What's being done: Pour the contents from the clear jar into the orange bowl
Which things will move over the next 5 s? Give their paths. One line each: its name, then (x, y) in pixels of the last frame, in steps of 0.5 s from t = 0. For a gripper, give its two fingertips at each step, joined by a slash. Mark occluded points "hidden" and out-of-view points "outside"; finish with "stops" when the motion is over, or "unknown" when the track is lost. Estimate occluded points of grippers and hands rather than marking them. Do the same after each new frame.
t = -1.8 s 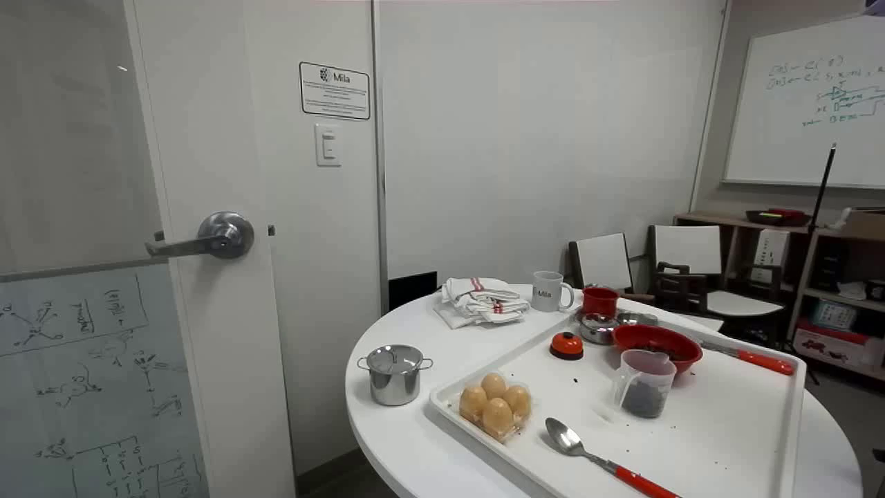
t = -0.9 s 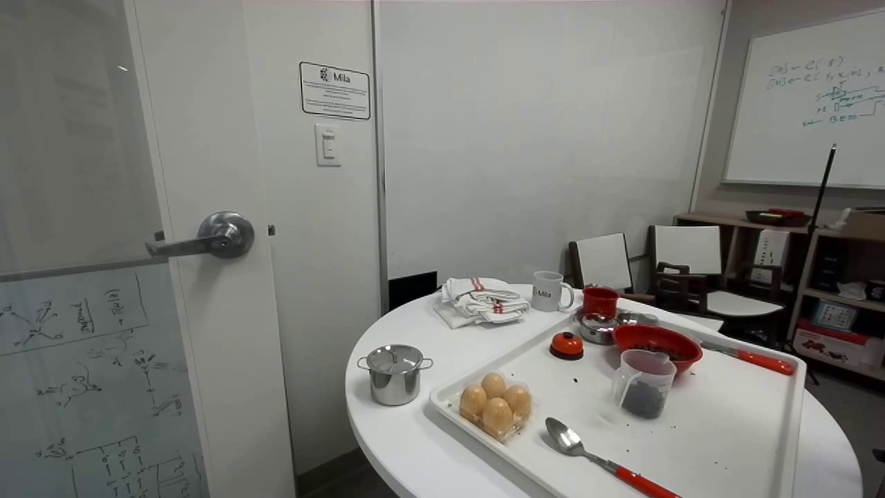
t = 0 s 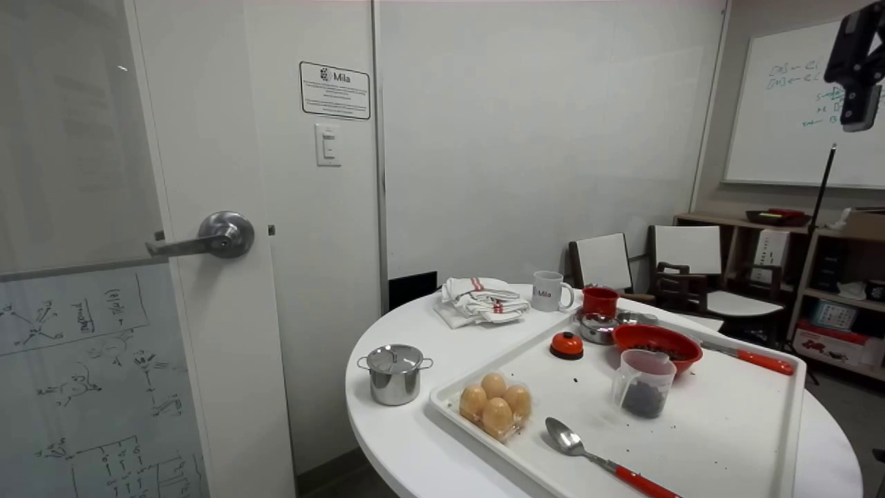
clear plastic measuring cup: (643, 383) (643, 383) (643, 383) (643, 383) (643, 383) (643, 383) (643, 383) (643, 383) (644, 383) (635, 376) (618, 318)
gripper: outside/(858, 128) (880, 213)/(774, 217) (778, 273)/(687, 274) (771, 284)/(682, 285) (694, 353)/(625, 343) (651, 377)/(596, 364) (639, 373)/(589, 359) (647, 382)/(597, 369) (642, 392)/(609, 384) (627, 391)/(612, 387) (612, 328)/(595, 324)

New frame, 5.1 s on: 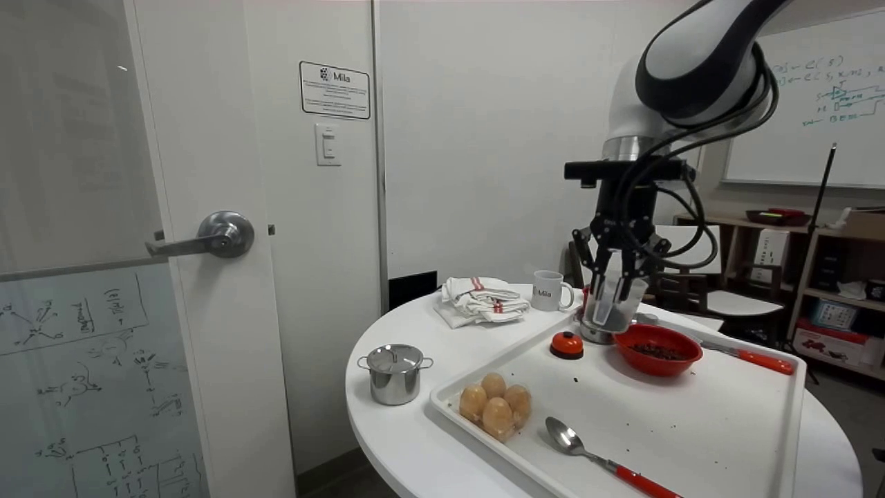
clear plastic measuring cup: (614, 300) (626, 302) (638, 303) (649, 303) (663, 282) (676, 260) (681, 250) (674, 256) (666, 263) (677, 247) (685, 236)
gripper: (616, 306)/(598, 302) (663, 281)/(644, 279) (669, 284)/(649, 282) (648, 281)/(631, 280) (644, 249)/(630, 248) (684, 222)/(669, 218) (719, 216)/(703, 211) (713, 223)/(696, 218) (693, 230)/(676, 227) (708, 211)/(690, 209) (716, 196)/(699, 194)

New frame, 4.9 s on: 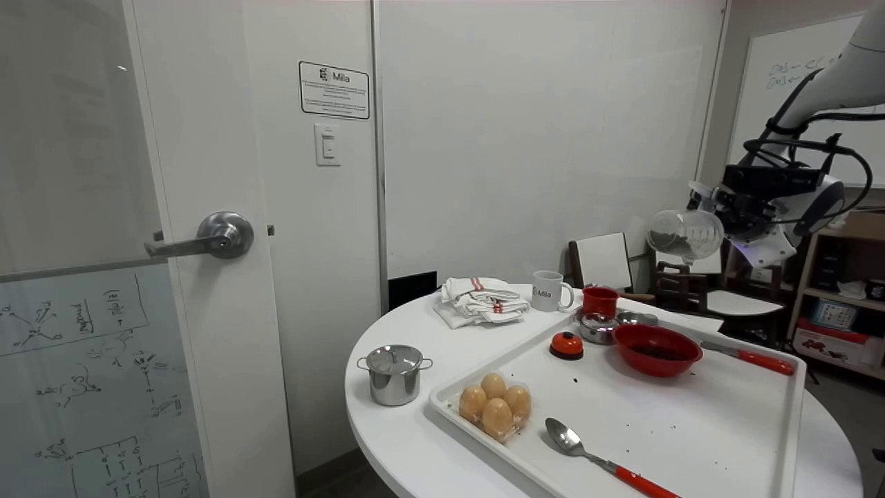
clear plastic measuring cup: (686, 234) (679, 250) (672, 267) (672, 289) (682, 323) (693, 357) (709, 385) (731, 404) (736, 408) stops
gripper: (717, 197)/(700, 195) (705, 204)/(689, 202) (686, 230)/(670, 227) (706, 261)/(686, 256) (729, 329)/(707, 324) (741, 398)/(720, 393) (748, 410)/(727, 405) (776, 428)/(754, 425) (784, 434)/(751, 430) (798, 422)/(723, 413) (779, 363)/(702, 344)

